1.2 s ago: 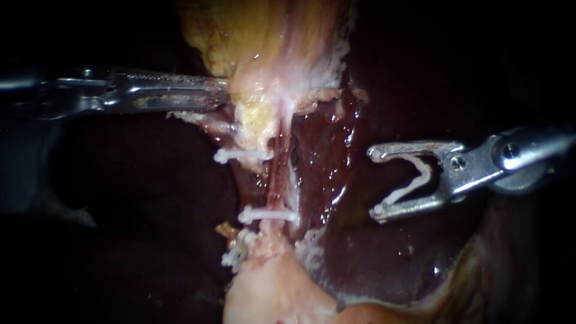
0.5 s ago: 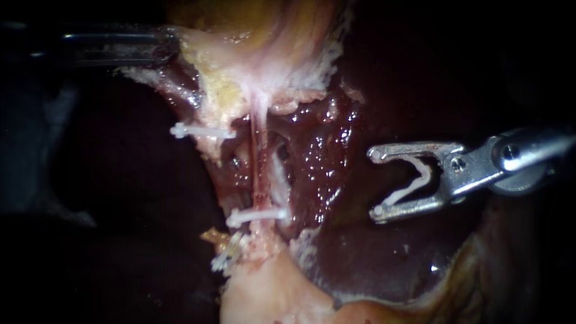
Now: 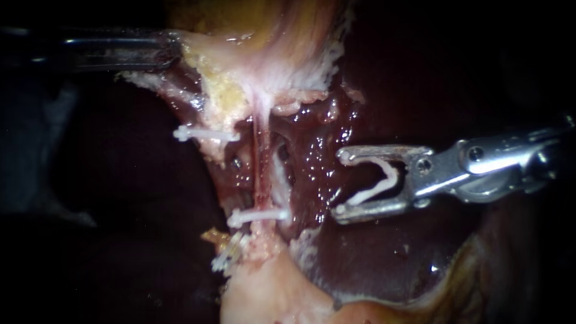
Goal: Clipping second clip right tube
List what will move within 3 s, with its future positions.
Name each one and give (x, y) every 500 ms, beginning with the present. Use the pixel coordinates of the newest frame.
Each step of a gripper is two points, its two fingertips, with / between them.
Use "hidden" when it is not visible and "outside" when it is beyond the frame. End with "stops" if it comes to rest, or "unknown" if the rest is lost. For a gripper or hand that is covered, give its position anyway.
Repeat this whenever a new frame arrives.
white surgical clip: (370, 181) (320, 192) (293, 200) (266, 209) (250, 219) (243, 231) (240, 229)
right gripper: (342, 155)/(335, 214) (296, 169)/(286, 223) (269, 179)/(258, 230) (241, 189)/(231, 237) (223, 201)/(216, 246) (212, 215)/(209, 258) (208, 224)/(204, 238)

